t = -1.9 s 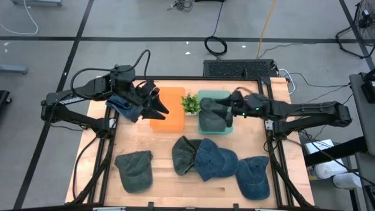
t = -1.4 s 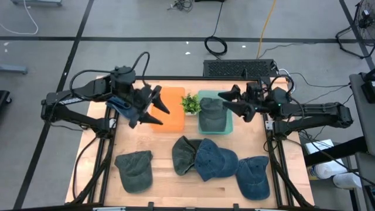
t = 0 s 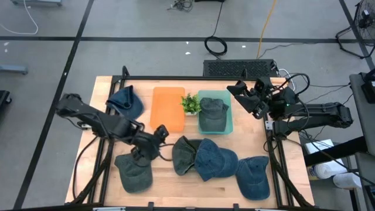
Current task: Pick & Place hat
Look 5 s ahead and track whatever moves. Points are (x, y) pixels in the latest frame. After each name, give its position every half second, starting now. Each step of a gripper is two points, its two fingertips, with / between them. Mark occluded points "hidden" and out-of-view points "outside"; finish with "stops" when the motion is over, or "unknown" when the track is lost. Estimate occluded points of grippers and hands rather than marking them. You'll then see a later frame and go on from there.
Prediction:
dark green baseball cap: (187, 155) (187, 155) (187, 155) (187, 156) (187, 156) (187, 157) (180, 159) (181, 159) (188, 159) (189, 154) (185, 136)
robot's left gripper: (166, 143)/(156, 151) (171, 150)/(162, 157) (176, 154)/(168, 159) (179, 153)/(171, 158) (176, 155)/(173, 157) (172, 157)/(172, 157) (165, 156)/(165, 156) (164, 153)/(163, 153) (175, 150)/(175, 150) (180, 142)/(180, 142) (173, 119)/(173, 119)
robot's right gripper: (235, 95)/(228, 87) (235, 97)/(228, 88) (235, 97)/(228, 89) (242, 98)/(233, 90) (244, 98)/(234, 89) (243, 98)/(235, 89) (245, 98)/(236, 88) (246, 93)/(239, 83) (243, 87)/(238, 78) (223, 93)/(221, 82) (220, 84)/(222, 72)

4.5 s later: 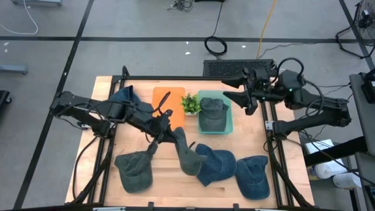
dark green baseball cap: (189, 154) (185, 136) (176, 122) (181, 115) (191, 116) (196, 119) (196, 122) (196, 123) (196, 122) (196, 123) (202, 120)
robot's left gripper: (180, 142)/(180, 142) (173, 119)/(173, 119) (162, 110)/(162, 110) (168, 104)/(169, 104) (179, 106)/(179, 106) (184, 108)/(184, 109) (185, 110)/(185, 111) (185, 111)/(185, 111) (185, 111)/(185, 111) (184, 113)/(185, 114) (183, 107)/(184, 113)
robot's right gripper: (223, 93)/(221, 82) (220, 84)/(222, 72) (233, 77)/(234, 65) (218, 85)/(220, 70) (202, 101)/(204, 86) (193, 114)/(194, 99) (190, 119)/(190, 105) (189, 118)/(190, 106) (190, 115)/(190, 110) (190, 114)/(190, 114) (204, 110)/(204, 110)

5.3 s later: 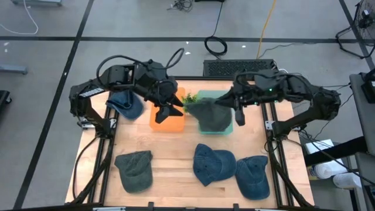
dark green baseball cap: (210, 114) (216, 108) (217, 104) (218, 101) (215, 105) (212, 113) stops
robot's left gripper: (183, 106)/(183, 115) (184, 107)/(181, 117) (180, 99)/(175, 110) (178, 98)/(173, 109) (178, 98)/(174, 109) (179, 95)/(175, 106) stops
robot's right gripper: (215, 102)/(215, 102) (218, 97)/(218, 97) (220, 79)/(220, 79) (217, 82)/(217, 82) (214, 96)/(214, 96) (214, 104)/(214, 104) (216, 103)/(216, 103) (216, 100)/(216, 100) (215, 102)/(215, 102) (216, 102)/(217, 100) (212, 104)/(214, 96)

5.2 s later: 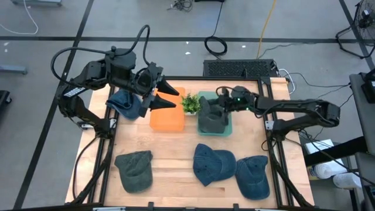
robot's left gripper: (179, 94)/(176, 105) (179, 95)/(176, 105) (179, 95)/(176, 106) (179, 93)/(176, 105) (178, 94)/(175, 106) (174, 111)/(171, 124) (154, 140)/(150, 152) (125, 160)/(124, 171) (113, 171)/(113, 183) (118, 171)/(120, 183) (123, 163)/(123, 174)
robot's right gripper: (208, 111)/(209, 103) (207, 119)/(208, 112) (207, 112)/(208, 105) (215, 105)/(216, 98) (216, 100)/(217, 92) (206, 109)/(206, 98) (198, 129)/(197, 117) (205, 128)/(203, 116) (208, 134)/(206, 122) stops

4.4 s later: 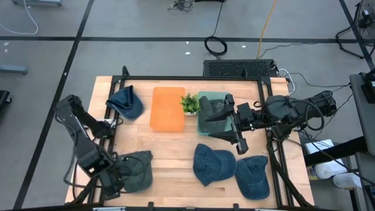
dark green baseball cap: (135, 171) (135, 171) (135, 171) (136, 169) (137, 169) (140, 165) (147, 155) (154, 144) (158, 128) (166, 119) (178, 120)
robot's left gripper: (117, 175)/(118, 187) (121, 165)/(122, 176) (127, 167)/(126, 177) (128, 163)/(128, 173) (131, 172)/(131, 172) (132, 170)/(132, 170) (135, 161)/(135, 161) (143, 146)/(143, 146) (146, 132)/(146, 132) (153, 121)/(153, 121) (165, 121)/(165, 121)
robot's right gripper: (208, 134)/(206, 121) (208, 135)/(206, 121) (208, 135)/(206, 122) (208, 135)/(206, 122) (208, 135)/(206, 122) (208, 134)/(206, 121) (210, 141)/(206, 128) (209, 140)/(206, 127) (206, 119)/(207, 107) (208, 115)/(211, 96) (209, 118)/(209, 98)

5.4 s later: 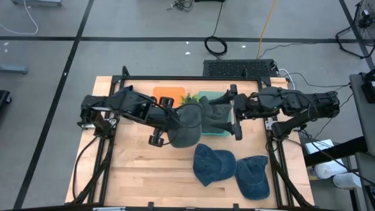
dark green baseball cap: (185, 124) (197, 126) (201, 127) (199, 129) (197, 132) (195, 134) (196, 132) (203, 125) (212, 117) (220, 114) (224, 111)
robot's left gripper: (172, 125)/(172, 125) (186, 126)/(186, 126) (189, 126)/(189, 126) (187, 130)/(187, 130) (185, 135)/(185, 135) (184, 135)/(184, 135) (184, 135)/(184, 135) (190, 127)/(189, 136) (183, 115)/(181, 129) (174, 108)/(173, 121) (175, 108)/(174, 121)
robot's right gripper: (210, 124)/(209, 105) (210, 124)/(209, 104) (212, 130)/(209, 111) (204, 136)/(201, 117) (195, 144)/(192, 127) (195, 139)/(193, 133) (193, 134)/(193, 134) (204, 126)/(204, 126) (217, 118)/(217, 118) (230, 113)/(230, 113) (227, 106)/(227, 106)

